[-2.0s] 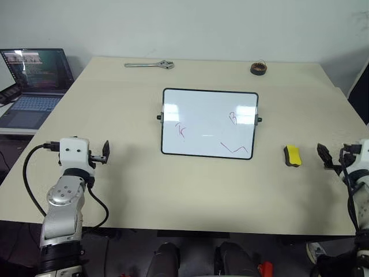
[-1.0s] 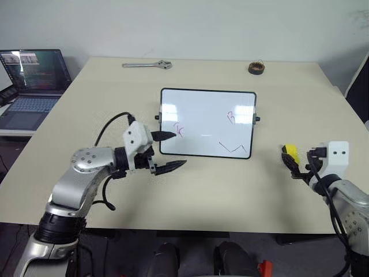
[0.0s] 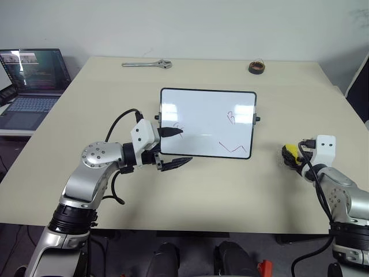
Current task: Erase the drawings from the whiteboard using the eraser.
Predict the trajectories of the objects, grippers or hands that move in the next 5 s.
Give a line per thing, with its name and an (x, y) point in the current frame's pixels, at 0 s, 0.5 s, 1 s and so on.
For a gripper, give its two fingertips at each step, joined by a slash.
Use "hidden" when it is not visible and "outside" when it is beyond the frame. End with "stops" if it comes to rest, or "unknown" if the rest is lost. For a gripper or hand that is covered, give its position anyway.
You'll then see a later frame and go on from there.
yellow and black eraser: (291, 155) (282, 142) (238, 109) (238, 126) (238, 123) (242, 140) (251, 157) (252, 158) (247, 147) (239, 151) (232, 155)
left gripper: (193, 158)/(183, 131) (187, 143)/(173, 122) (190, 147)/(176, 126) (190, 152)/(178, 130) (190, 155)/(178, 133) (184, 163)/(172, 142) (174, 175)/(164, 153) (171, 178)/(162, 155) (174, 175)/(166, 152) (176, 175)/(168, 152) (178, 175)/(170, 152)
right gripper: (283, 149)/(300, 147) (271, 137)/(287, 137) (228, 109)/(243, 105) (232, 128)/(243, 122) (232, 125)/(243, 118) (234, 142)/(246, 136) (239, 158)/(253, 151) (241, 159)/(255, 151) (237, 149)/(250, 140) (233, 154)/(242, 145) (228, 159)/(233, 149)

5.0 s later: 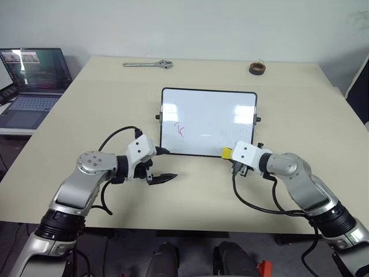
yellow and black eraser: (232, 155) (232, 150) (230, 147) (226, 146) (227, 151) (244, 150) (249, 149) (246, 150) (243, 151) (248, 147) (229, 150)
left gripper: (178, 175)/(170, 152) (178, 174)/(170, 152) (178, 175)/(171, 152) (178, 176)/(171, 152) (178, 176)/(170, 153) (176, 177)/(168, 154) (175, 177)/(166, 154) (175, 176)/(166, 153) (175, 175)/(166, 153) (164, 161)/(150, 142) (143, 153)/(123, 141)
right gripper: (228, 159)/(233, 149) (228, 155)/(233, 145) (227, 151)/(232, 142) (222, 151)/(227, 141) (223, 156)/(228, 146) (240, 154)/(246, 145) (244, 153)/(250, 144) (241, 154)/(247, 145) (239, 155)/(244, 146) (238, 148)/(251, 140) (216, 149)/(231, 144)

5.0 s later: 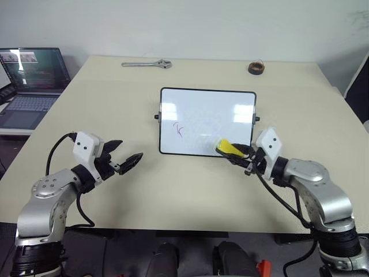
yellow and black eraser: (229, 150) (188, 126) (171, 119) (176, 128) (183, 141) (189, 124) (194, 134) (276, 132) (283, 147) (282, 149) (283, 153)
left gripper: (143, 153)/(123, 141) (148, 154)/(128, 140) (151, 154)/(131, 139) (152, 155)/(133, 140) (154, 156)/(136, 141) (155, 159)/(138, 143) (161, 158)/(145, 140) (233, 148)/(224, 121) (244, 171)/(243, 143) (212, 157)/(201, 136) (173, 138)/(149, 126)
right gripper: (216, 149)/(231, 144) (177, 130)/(190, 120) (167, 123)/(172, 114) (172, 133)/(175, 123) (180, 146)/(182, 136) (185, 129)/(188, 119) (190, 139)/(195, 129) (265, 129)/(281, 129) (275, 144)/(289, 142) (271, 143)/(290, 141) (268, 144)/(295, 141)

